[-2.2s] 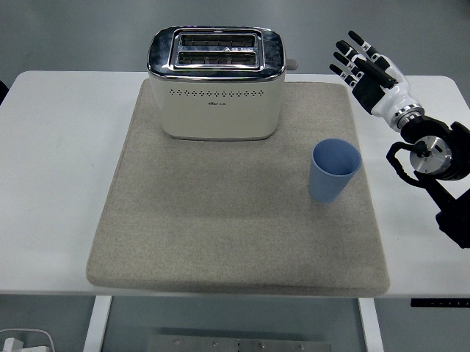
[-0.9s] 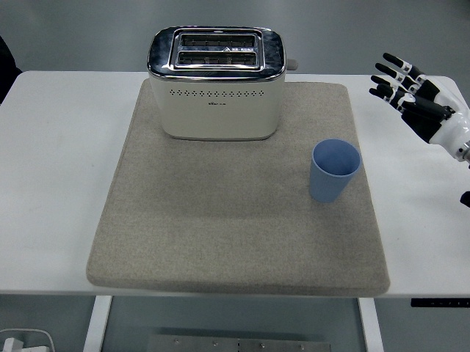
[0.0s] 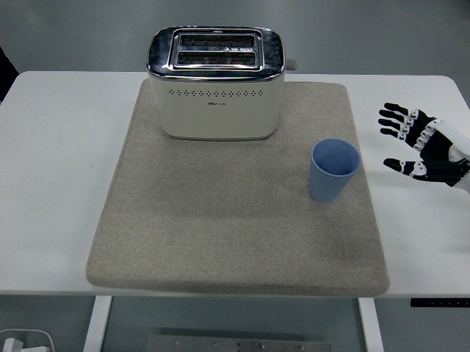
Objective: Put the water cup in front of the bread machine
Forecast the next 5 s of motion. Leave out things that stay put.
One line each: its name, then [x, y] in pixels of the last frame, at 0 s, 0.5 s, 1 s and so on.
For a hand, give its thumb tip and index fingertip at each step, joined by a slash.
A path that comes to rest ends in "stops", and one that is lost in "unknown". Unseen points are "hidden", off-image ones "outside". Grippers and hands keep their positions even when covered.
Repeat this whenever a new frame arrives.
blue plastic cup: [333, 170] [333, 170] [333, 170] [333, 170] [333, 170] [332, 170] [333, 168] [321, 160] [273, 154] [220, 146] [210, 146]
black and white robot hand: [386, 162]/[386, 106] [361, 186]/[362, 131] [358, 186]/[358, 132] [348, 189]/[348, 135] [336, 190]/[336, 136] [325, 183]/[325, 130] [322, 179]/[321, 131] [310, 169]/[308, 122] [261, 164]/[257, 115] [207, 155]/[204, 105] [196, 155]/[194, 107]

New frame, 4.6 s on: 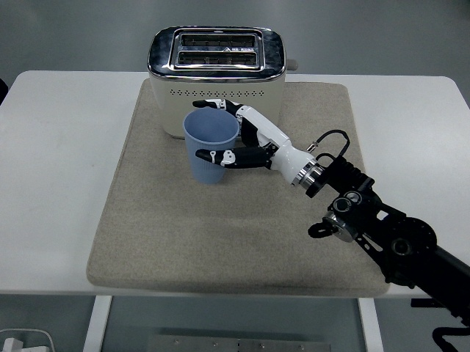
blue plastic cup: [211, 144] [210, 147] [214, 150] [217, 155] [217, 155] [218, 156] [221, 159] stops
black and white robot hand: [197, 153]/[194, 103] [195, 155]/[194, 108] [198, 156]/[199, 114] [200, 161]/[202, 127] [200, 162]/[203, 125] [201, 163]/[204, 126] [202, 163]/[209, 114] [200, 159]/[209, 103] [198, 150]/[208, 92] [202, 137]/[211, 77] [231, 127]/[242, 67]

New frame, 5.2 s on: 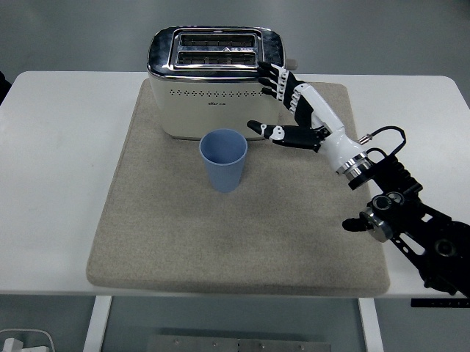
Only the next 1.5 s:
black and white robot hand: [248, 124]/[259, 64] [289, 92]/[304, 43] [328, 75]/[318, 44] [326, 69]/[317, 48]

